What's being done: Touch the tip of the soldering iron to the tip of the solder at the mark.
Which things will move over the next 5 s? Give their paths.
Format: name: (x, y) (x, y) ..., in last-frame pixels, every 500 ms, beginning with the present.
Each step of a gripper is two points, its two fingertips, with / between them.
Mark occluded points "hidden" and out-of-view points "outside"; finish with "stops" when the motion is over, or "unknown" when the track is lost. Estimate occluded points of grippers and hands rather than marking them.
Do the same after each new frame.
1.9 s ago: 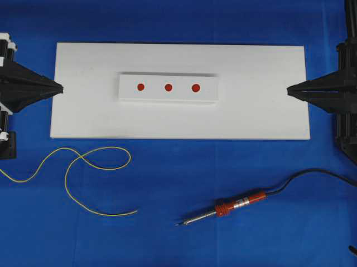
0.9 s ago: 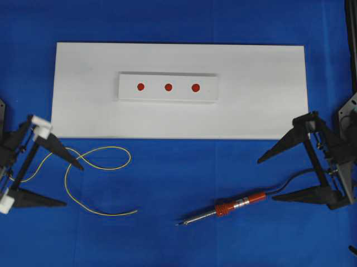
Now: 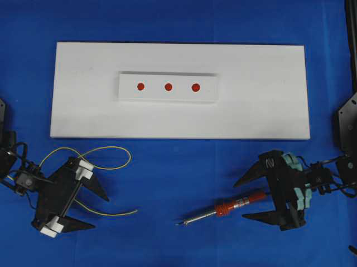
red-handled soldering iron: (228, 207) (228, 207) (224, 198) (232, 198) (233, 169) (233, 132) (233, 94) (233, 84) stops
yellow solder wire: (75, 171) (75, 171) (76, 170) (77, 166) (80, 157) (83, 147) (86, 137) (86, 134) (83, 134) stops
robot's left gripper: (107, 201)/(89, 232) (105, 208)/(95, 226) (101, 213)/(100, 217) (104, 206)/(103, 210) (99, 189)/(97, 193) (115, 145)/(115, 148) (126, 102)/(126, 106) (126, 93)/(126, 97) (115, 95)/(115, 99) (110, 99)/(111, 102) (112, 100)/(112, 103)
robot's right gripper: (248, 221)/(239, 184) (241, 218)/(234, 187) (235, 203)/(234, 199) (241, 204)/(240, 199) (250, 194)/(249, 189) (244, 149)/(244, 144) (239, 97)/(240, 92) (239, 91)/(240, 87) stops

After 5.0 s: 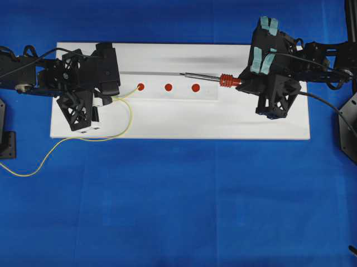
red-handled soldering iron: (232, 82) (213, 79) (195, 87) (190, 89) (190, 90) (190, 90) (190, 90) (190, 90) (190, 90) (192, 88) (202, 83)
robot's left gripper: (112, 100)/(112, 103) (112, 100)/(112, 103) (112, 100)/(112, 103) (112, 100)/(112, 103) (114, 100)/(115, 103) (113, 100)/(114, 103) (114, 100)/(114, 103) (114, 100)/(114, 104) (110, 98)/(111, 101) (92, 95)/(92, 99) (92, 95)/(92, 99)
robot's right gripper: (238, 89)/(240, 85) (220, 87)/(221, 83) (198, 94)/(200, 90) (197, 97)/(198, 93) (196, 97)/(197, 93) (196, 97)/(197, 92) (196, 97)/(197, 92) (196, 97)/(197, 92) (196, 97)/(197, 92) (196, 97)/(197, 92) (201, 91)/(202, 87)

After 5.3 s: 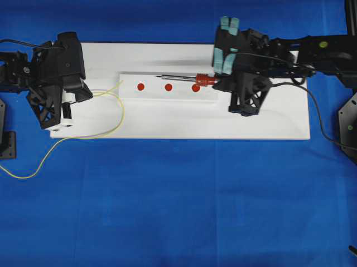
red-handled soldering iron: (208, 81) (215, 82) (216, 82) (217, 83) (218, 84) (219, 88) stops
yellow solder wire: (74, 133) (74, 133) (75, 133) (81, 131) (84, 131) stops
robot's left gripper: (92, 95)/(92, 99) (92, 95)/(92, 99) (100, 95)/(101, 99) (137, 98)/(138, 101) (143, 101)/(143, 104) stops
robot's right gripper: (214, 88)/(215, 83) (222, 90)/(223, 85) (223, 90)/(225, 85) (223, 90)/(224, 85) (225, 91)/(226, 86) (227, 96)/(228, 91) stops

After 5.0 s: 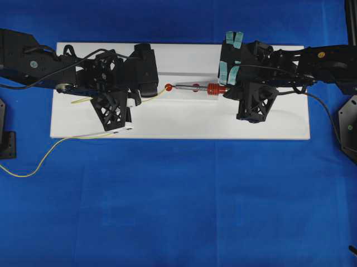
red-handled soldering iron: (218, 90) (218, 90) (218, 90) (218, 90) (218, 89) (228, 83) (241, 84) (253, 85) (252, 86) (251, 87) (250, 88)
yellow solder wire: (84, 131) (84, 131) (84, 131) (84, 131) (83, 131) (83, 131) (84, 130) (85, 130) (94, 129) stops
robot's left gripper: (143, 101)/(143, 104) (143, 101)/(143, 104) (143, 101)/(143, 104) (142, 101)/(143, 104) (130, 96)/(130, 100) (130, 96)/(130, 100) (130, 96)/(130, 100) (142, 96)/(143, 99) (165, 102)/(166, 105) (169, 105)/(169, 108) (168, 103)/(169, 106)
robot's right gripper: (225, 97)/(226, 93) (225, 97)/(226, 93) (225, 97)/(226, 93) (225, 97)/(226, 92) (225, 97)/(226, 93) (235, 91)/(236, 87) (260, 92)/(260, 87) (260, 93)/(261, 88) (259, 93)/(260, 89) (259, 94)/(260, 89) (257, 96)/(258, 92)

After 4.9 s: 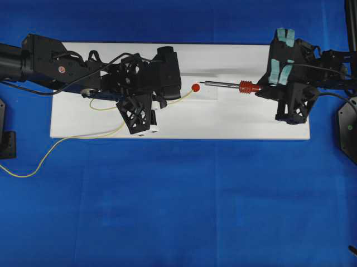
yellow solder wire: (96, 129) (96, 129) (96, 129) (97, 129) (97, 129) (97, 129) (97, 129) (97, 129) (97, 129) (92, 130) (88, 130)
robot's left gripper: (168, 103)/(169, 107) (169, 101)/(170, 104) (169, 101)/(170, 104) (171, 100)/(171, 104) (171, 101)/(172, 104) (171, 101)/(171, 105) (171, 102)/(171, 105) (171, 102)/(171, 105) (171, 102)/(171, 106) (167, 101)/(167, 104) (134, 94)/(134, 97)

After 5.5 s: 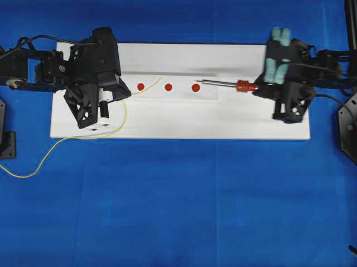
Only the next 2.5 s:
red-handled soldering iron: (248, 87) (267, 83) (259, 119) (238, 182) (225, 199) (223, 201)
yellow solder wire: (83, 131) (83, 131) (82, 138) (80, 166) stops
robot's left gripper: (131, 94)/(131, 97) (131, 94)/(131, 98) (129, 133)/(129, 137) (116, 204)/(115, 208) (116, 214)/(115, 218) (117, 197)/(108, 229)
robot's right gripper: (255, 95)/(256, 90) (273, 92)/(274, 88) (268, 128)/(268, 123) (249, 186)/(248, 181) (233, 205)/(232, 200) (233, 219)/(229, 189)

